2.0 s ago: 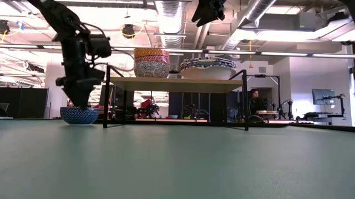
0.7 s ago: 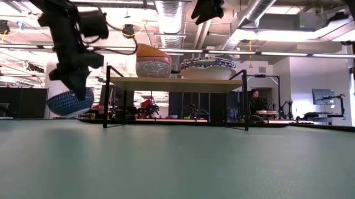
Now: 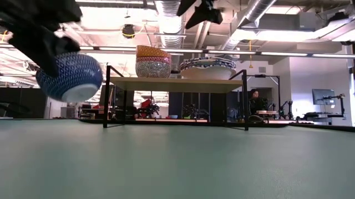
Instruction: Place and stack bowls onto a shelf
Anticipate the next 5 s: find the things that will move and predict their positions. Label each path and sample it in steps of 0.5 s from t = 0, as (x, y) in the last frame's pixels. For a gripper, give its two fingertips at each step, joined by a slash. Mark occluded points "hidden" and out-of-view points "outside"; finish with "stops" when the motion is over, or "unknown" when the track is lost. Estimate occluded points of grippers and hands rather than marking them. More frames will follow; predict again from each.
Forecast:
blue patterned bowl: (69, 77) (87, 78) (104, 78) (120, 85) (134, 96) (141, 72) (147, 34) (163, 34) (160, 42) (158, 51) (156, 52)
robot's left gripper: (59, 76)/(58, 76) (55, 85)/(54, 85) (87, 94)/(86, 95) (82, 105)/(80, 106) (96, 99)/(88, 104) (116, 80)/(100, 92) (92, 44)/(86, 43) (103, 40)/(104, 40) (111, 48)/(114, 47) (115, 41)/(118, 36) (98, 8)/(102, 0)
robot's right gripper: (180, 15)/(188, 27) (152, 1)/(159, 20) (142, 40)/(154, 56) (136, 81)/(150, 94) (153, 103)/(157, 106) (169, 111)/(170, 112) (154, 41)/(155, 42) (172, 39)/(173, 39) (170, 50)/(171, 51) (163, 43)/(170, 49) (167, 28)/(173, 34)

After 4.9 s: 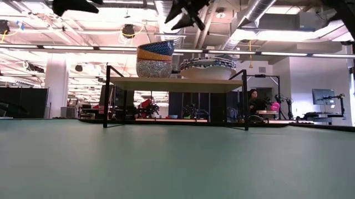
robot's left gripper: (102, 10)/(105, 3) (99, 12)/(102, 5) (100, 12)/(103, 6) outside outside outside (101, 7)/(101, 7) (99, 17)/(99, 17) (90, 31)/(90, 31) (88, 43)/(88, 43) (91, 49)/(91, 49)
robot's right gripper: (164, 24)/(171, 31) (168, 49)/(173, 52) (167, 42)/(173, 47) outside outside outside outside (250, 3)/(250, 4) (275, 17)/(275, 17) (285, 37)/(285, 37) (285, 48)/(285, 48)

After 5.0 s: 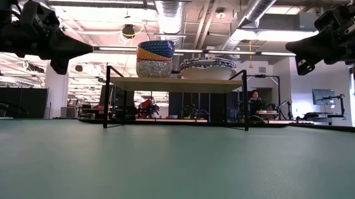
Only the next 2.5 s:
robot's left gripper: (91, 49)/(91, 49) (86, 45)/(86, 45) stops

